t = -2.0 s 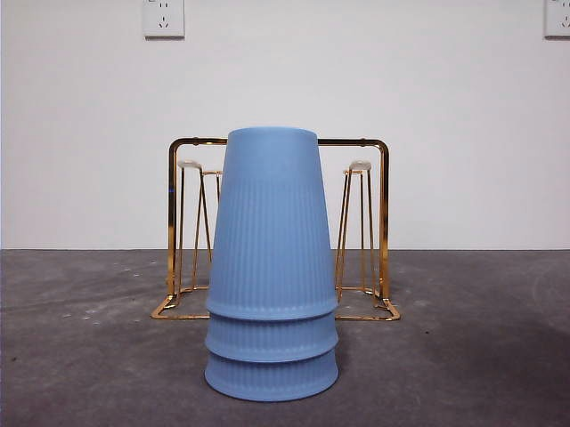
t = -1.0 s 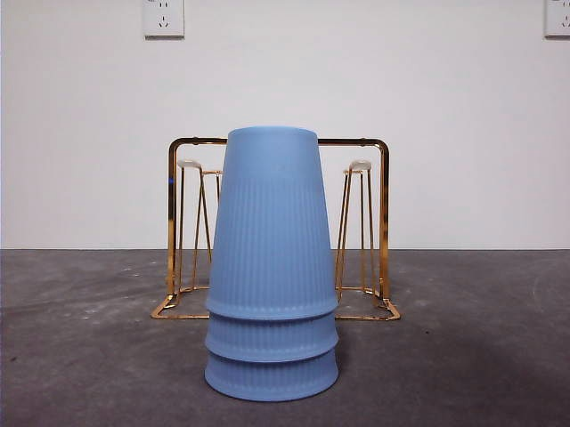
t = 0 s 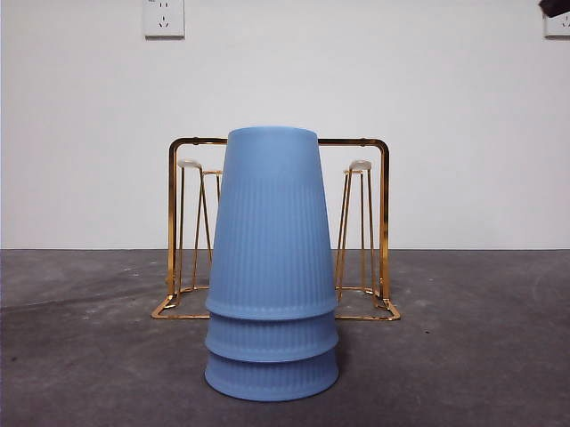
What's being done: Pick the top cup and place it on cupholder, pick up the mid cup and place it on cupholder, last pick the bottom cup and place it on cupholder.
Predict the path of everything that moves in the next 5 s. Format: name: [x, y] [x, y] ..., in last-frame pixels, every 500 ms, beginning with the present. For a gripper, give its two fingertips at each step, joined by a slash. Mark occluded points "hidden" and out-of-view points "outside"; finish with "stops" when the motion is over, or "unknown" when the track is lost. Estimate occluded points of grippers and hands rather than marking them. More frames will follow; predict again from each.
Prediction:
blue ribbed cup: [272, 226] [272, 226] [272, 226] [272, 226] [272, 226] [274, 225] [278, 179] [298, 79] [345, 82] [365, 159] [367, 209]
left gripper: outside [5, 26]/[54, 0] [18, 14]/[71, 0] stops
right gripper: [490, 0]/[543, 11] [470, 0]/[530, 40] [382, 1]/[443, 4] [253, 41]/[317, 98] [231, 127]/[318, 152] [227, 157]/[317, 166] [234, 111]/[320, 121] [257, 10]/[340, 31] [311, 32]/[381, 40] [334, 115]/[397, 116] [334, 165]/[397, 164]

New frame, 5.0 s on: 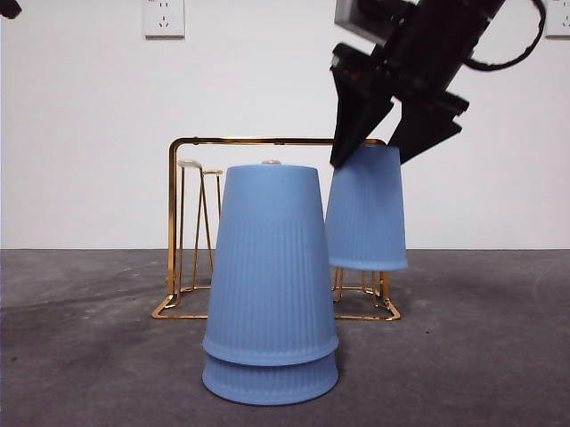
blue ribbed cup: [271, 269] [271, 269] [271, 269] [271, 269] [271, 269] [271, 267] [271, 213] [222, 41] [165, 59] [180, 153] [187, 212]
left gripper: [18, 14]/[71, 0] [18, 14]/[72, 0] [70, 30]/[125, 3] [151, 107]/[218, 48] [213, 176]/[303, 153] [228, 194]/[315, 195] [223, 150]/[308, 145] outside [116, 4]/[188, 1] [144, 111]/[209, 110] [155, 170]/[218, 171]
right gripper: [334, 165]/[397, 164] [328, 151]/[392, 159] [398, 61]/[459, 97] [457, 93]/[520, 139] [473, 88]/[536, 136] stops

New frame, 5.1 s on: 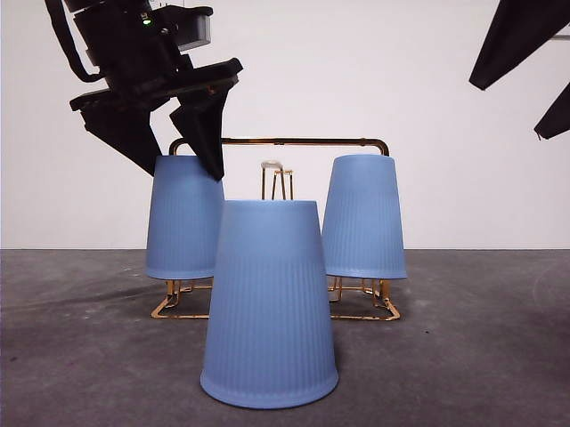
blue ribbed cup: [270, 308] [270, 308] [270, 308] [270, 308] [270, 308] [270, 308] [267, 282] [265, 93] [275, 107] [268, 197] [273, 219]
left gripper: [156, 177]/[219, 179] [145, 119]/[201, 109] [74, 3]/[134, 0] outside outside outside outside outside outside outside outside
right gripper: [476, 86]/[540, 135] [470, 82]/[534, 131] [441, 54]/[503, 112] [390, 38]/[452, 112] [260, 73]/[339, 140] [211, 203]/[309, 218] [232, 222]/[311, 221] [236, 48]/[307, 63] [252, 67]/[312, 81] [242, 159]/[301, 163] [242, 147]/[304, 155]

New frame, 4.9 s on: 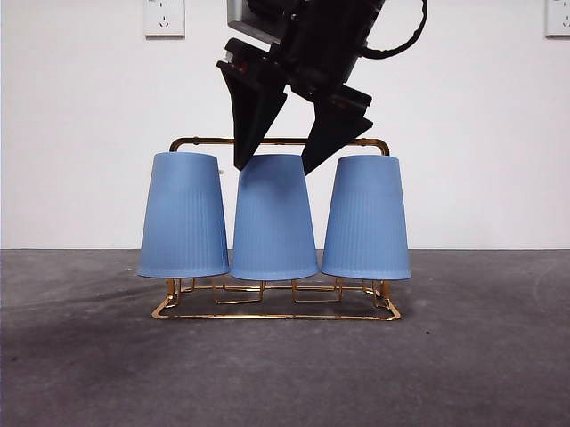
right gripper: [239, 168]/[302, 175] [265, 0]/[323, 13] [377, 0]/[434, 29] [414, 0]/[471, 25] [399, 0]/[455, 2] stops

